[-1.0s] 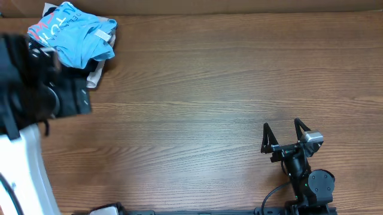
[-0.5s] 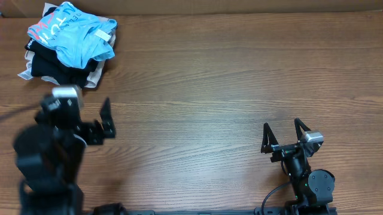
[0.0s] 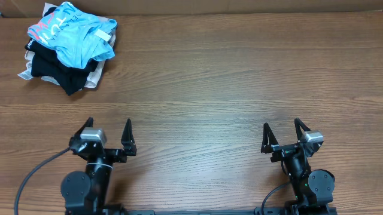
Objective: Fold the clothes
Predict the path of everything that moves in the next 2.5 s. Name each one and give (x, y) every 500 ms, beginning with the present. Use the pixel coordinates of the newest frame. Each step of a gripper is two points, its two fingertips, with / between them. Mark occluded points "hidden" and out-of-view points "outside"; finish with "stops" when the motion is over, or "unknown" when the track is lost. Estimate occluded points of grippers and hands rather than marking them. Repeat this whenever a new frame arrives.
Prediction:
robot's left gripper: (94, 119)/(129, 120) (86, 120)/(122, 119) (95, 126)/(127, 124) stops

